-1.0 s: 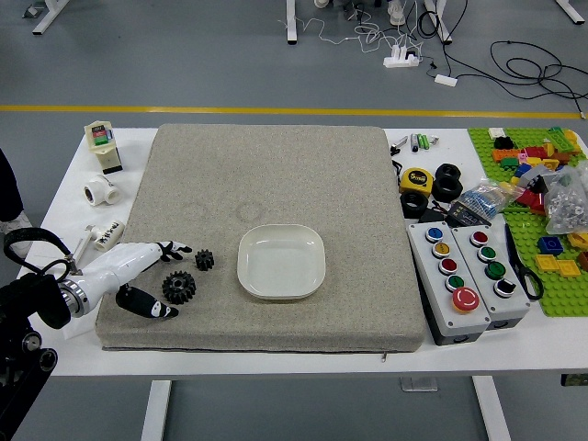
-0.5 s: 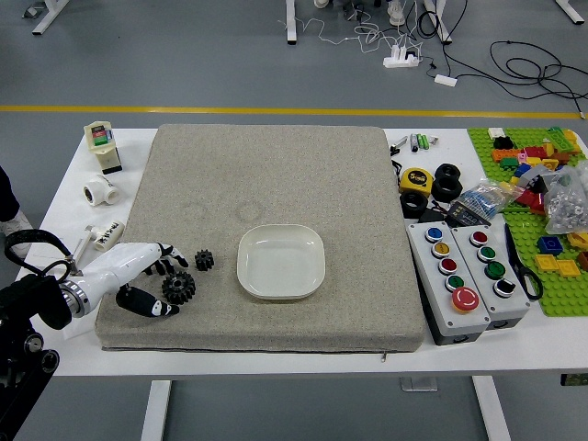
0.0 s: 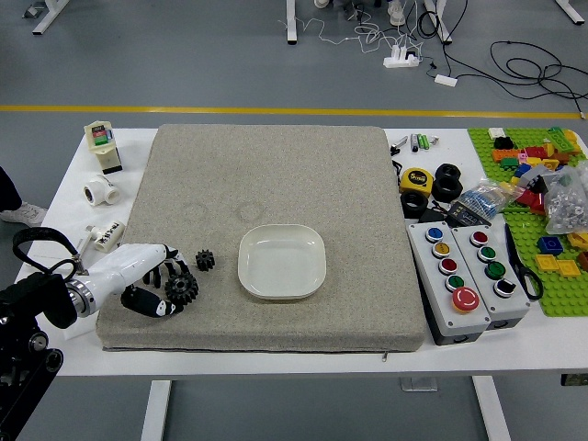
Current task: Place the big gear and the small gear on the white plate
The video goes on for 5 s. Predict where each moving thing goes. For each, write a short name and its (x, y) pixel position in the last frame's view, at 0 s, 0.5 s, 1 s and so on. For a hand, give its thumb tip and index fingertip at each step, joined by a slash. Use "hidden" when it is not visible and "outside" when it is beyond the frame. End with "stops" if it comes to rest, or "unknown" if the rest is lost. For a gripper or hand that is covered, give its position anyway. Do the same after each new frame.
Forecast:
big black gear: (181, 289) (188, 266) (257, 245) (266, 254) stops
small black gear: (204, 260) (204, 260) (204, 260) hidden (204, 260) (204, 260) (204, 260) (203, 261) (233, 227) (291, 264) (309, 260)
white and black robot hand: (182, 308)/(187, 273) (189, 285)/(195, 250) (257, 266)/(265, 230) (287, 280)/(300, 222) (245, 250)/(248, 179) (214, 276)/(221, 234) (210, 273)/(219, 243) (213, 266)/(213, 243) (245, 232)/(245, 207) (302, 274)/(308, 247) (309, 279)/(318, 212)

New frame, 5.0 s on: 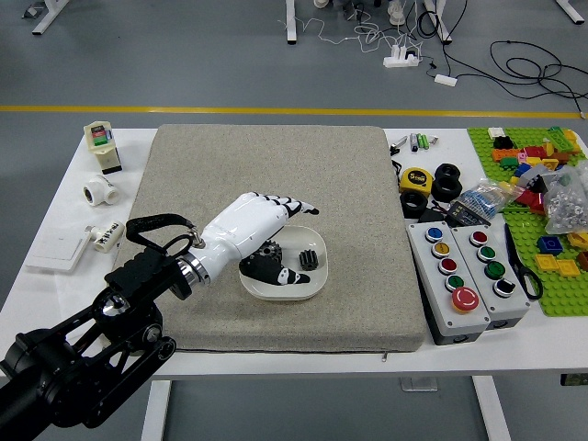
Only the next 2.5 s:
white and black robot hand: (309, 279)/(318, 212) (235, 194)/(213, 122) (147, 148)/(119, 116) (53, 117)/(74, 112) (33, 119)/(64, 118) (34, 122)/(65, 120)

